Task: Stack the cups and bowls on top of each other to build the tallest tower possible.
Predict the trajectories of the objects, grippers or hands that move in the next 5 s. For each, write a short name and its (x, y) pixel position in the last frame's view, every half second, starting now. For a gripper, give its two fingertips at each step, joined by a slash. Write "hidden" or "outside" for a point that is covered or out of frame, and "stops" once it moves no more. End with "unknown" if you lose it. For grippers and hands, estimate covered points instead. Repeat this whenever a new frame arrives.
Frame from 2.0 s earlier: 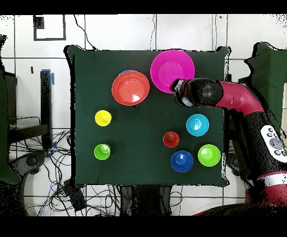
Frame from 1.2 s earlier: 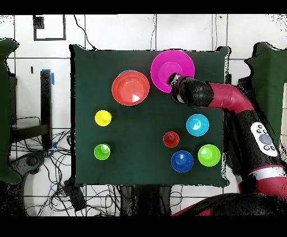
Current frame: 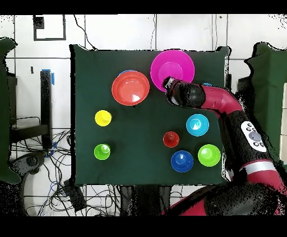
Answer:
gripper: (167, 80)/(173, 85) (170, 79)/(177, 84) (172, 79)/(179, 84) (176, 81)/(183, 85) (182, 78)/(190, 81) (187, 71)/(195, 73) (186, 62)/(194, 63) (180, 62)/(189, 63) (175, 65)/(183, 67) (171, 72)/(178, 74) (175, 71)/(183, 73)

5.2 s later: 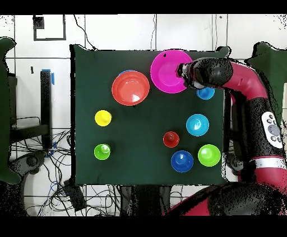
gripper: (180, 70)/(188, 72) (192, 71)/(200, 73) (201, 69)/(210, 70) (206, 61)/(215, 62) (204, 60)/(214, 61) (200, 59)/(209, 60) (198, 60)/(207, 61) (198, 60)/(207, 61) (197, 60)/(206, 61) (196, 61)/(205, 62) (193, 61)/(202, 62)

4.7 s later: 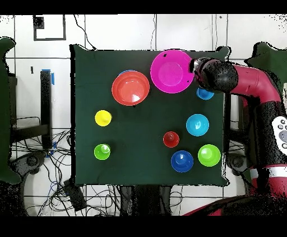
large magenta bowl: (173, 72) (173, 72) (173, 72) (173, 72) (173, 72) (173, 72) (175, 71) (181, 69) (189, 66) (196, 61) (200, 59)
gripper: (194, 61)/(203, 62) (192, 61)/(201, 62) (188, 60)/(197, 60) (186, 59)/(195, 59) (186, 58)/(195, 59) (182, 62)/(191, 63) (181, 65)/(190, 66) (184, 62)/(192, 64) (188, 56)/(195, 59) (195, 51)/(202, 53) (202, 54)/(209, 56)

